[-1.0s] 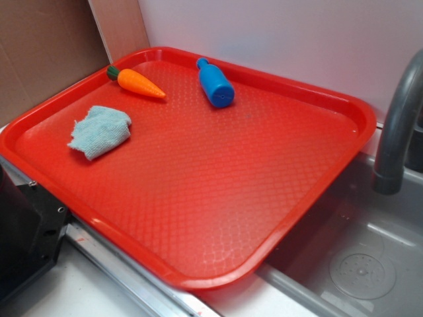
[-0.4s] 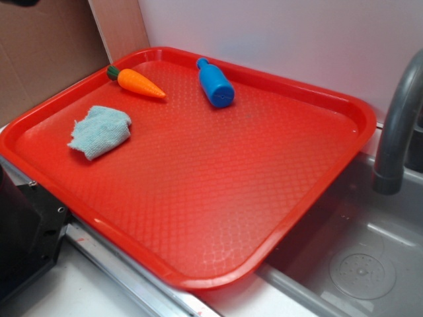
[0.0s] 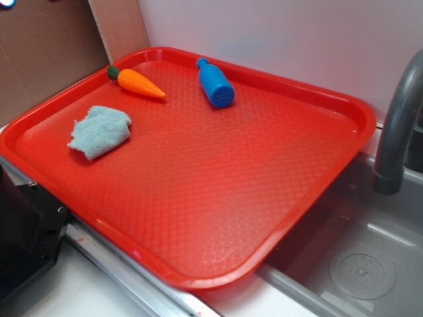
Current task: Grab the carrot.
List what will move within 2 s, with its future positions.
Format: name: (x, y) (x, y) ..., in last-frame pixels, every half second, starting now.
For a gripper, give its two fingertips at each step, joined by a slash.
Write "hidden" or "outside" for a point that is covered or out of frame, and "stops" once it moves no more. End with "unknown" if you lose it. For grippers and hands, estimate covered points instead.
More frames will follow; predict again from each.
robot's right gripper: (17, 10)/outside (67, 46)/(114, 21) (100, 76)/(129, 50) (113, 98)/(140, 76) (124, 100)/(147, 82)

